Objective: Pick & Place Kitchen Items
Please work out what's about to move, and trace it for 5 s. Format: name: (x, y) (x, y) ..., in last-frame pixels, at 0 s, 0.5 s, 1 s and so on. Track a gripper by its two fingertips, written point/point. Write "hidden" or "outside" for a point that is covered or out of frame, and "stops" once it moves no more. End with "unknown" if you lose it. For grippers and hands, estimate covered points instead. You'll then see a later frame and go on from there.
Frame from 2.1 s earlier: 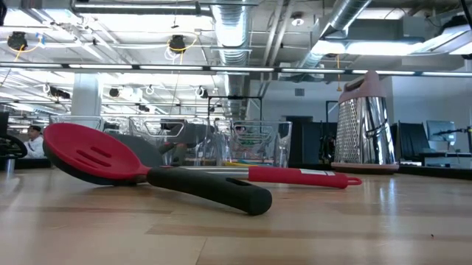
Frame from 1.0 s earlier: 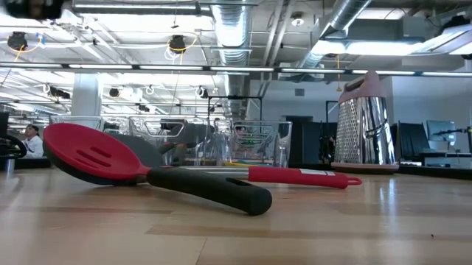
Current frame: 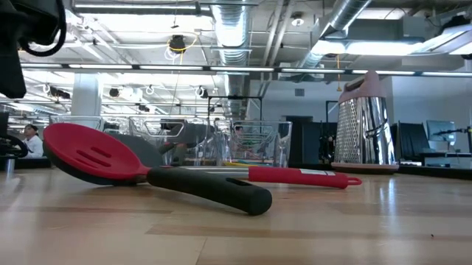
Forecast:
red slotted spoon: (193, 166) (193, 166) (193, 166) (193, 166) (193, 166) (193, 166) (201, 167) (202, 169) (205, 170) (220, 119) (230, 87)
wide black spatula: (152, 173) (152, 173) (152, 173) (152, 173) (152, 173) (152, 173) (152, 173) (136, 172) (124, 180) stops
robot's left gripper: (17, 94)/(17, 93) (16, 101)/(16, 100) (26, 54)/(26, 54) (48, 58)/(48, 58) (32, 102)/(36, 98) (53, 133)/(73, 118) (76, 128)/(91, 115) (74, 163)/(90, 152) (87, 159)/(91, 156) (118, 116)/(118, 116) (144, 84)/(144, 84)
robot's right gripper: outside outside outside outside outside outside outside outside outside (288, 7)/(288, 7) (307, 1)/(307, 1)

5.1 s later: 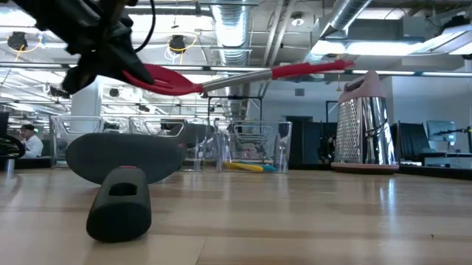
red slotted spoon: (232, 80) (232, 60) (232, 47) (235, 44) (238, 40) (241, 35) (242, 31) (242, 30) (242, 28) (245, 16) hidden
robot's left gripper: (150, 84)/(150, 84) (168, 58)/(168, 57) (168, 53)/(168, 53) (170, 52)/(170, 52) (171, 50)/(171, 50) (173, 46)/(173, 46) (174, 45)/(174, 45) (174, 45)/(174, 45) (174, 44)/(175, 42) (171, 30)/(175, 21) outside
robot's right gripper: outside outside outside outside (255, 11)/(256, 3) (260, 40)/(260, 32) (261, 47)/(261, 42) (261, 45)/(261, 43) (261, 44)/(261, 43) (266, 37)/(266, 36) outside

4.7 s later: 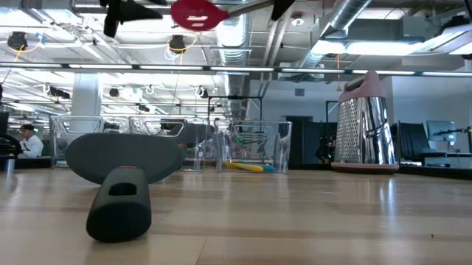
red slotted spoon: (247, 8) hidden hidden (262, 19) (258, 54) (254, 88) (254, 111) (252, 131) (249, 140) stops
robot's left gripper: (164, 18)/(168, 6) outside outside outside outside outside outside stops
robot's right gripper: (272, 23)/(272, 22) outside outside (253, 17)/(255, 19) (249, 64)/(251, 66) (245, 102)/(247, 104) (246, 127)/(248, 128) (247, 130)/(253, 132) (234, 117)/(245, 123) (251, 55)/(258, 61) outside

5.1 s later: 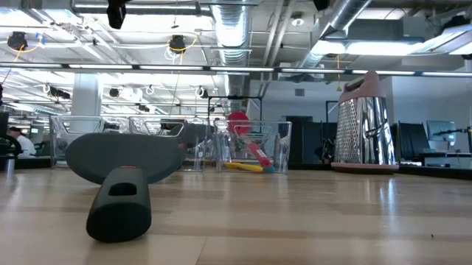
wide black spatula: (124, 180) (124, 180) (124, 180) (124, 180) (124, 180) (122, 180) (121, 180) (123, 179) (128, 174) (135, 157) (151, 76)
robot's left gripper: outside (122, 16)/(122, 16) (73, 31)/(73, 31) (62, 112)/(62, 111) (69, 122)/(69, 119) (74, 146)/(79, 127) (90, 158)/(96, 138) (119, 165)/(126, 145) (121, 162)/(124, 156) (131, 133)/(131, 133) (145, 58)/(145, 58)

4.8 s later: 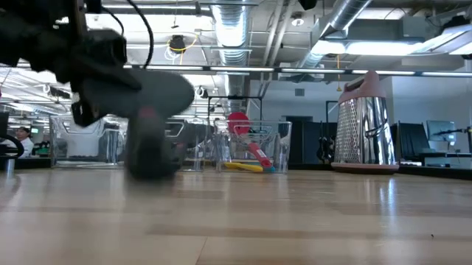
wide black spatula: (142, 116) (164, 16) (153, 4) (162, 3) (170, 1) (174, 2) (177, 1) (181, 0) hidden hidden hidden
robot's left gripper: (139, 90)/(139, 90) (146, 22)/(146, 22) (146, 3)/(146, 3) outside outside outside outside outside outside outside outside
robot's right gripper: outside outside outside outside outside outside/(179, 15) outside/(177, 10) outside/(177, 9) outside outside outside

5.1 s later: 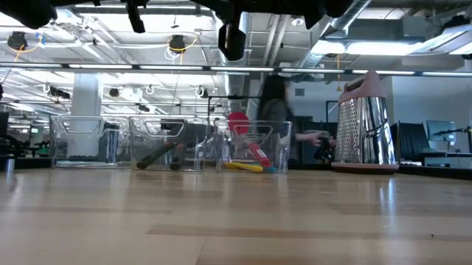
wide black spatula: hidden hidden hidden hidden hidden hidden hidden (225, 2) (208, 8) (199, 36) (206, 84)
robot's left gripper: outside outside outside outside outside outside outside outside outside (205, 39)/(205, 39) (211, 98)/(211, 98)

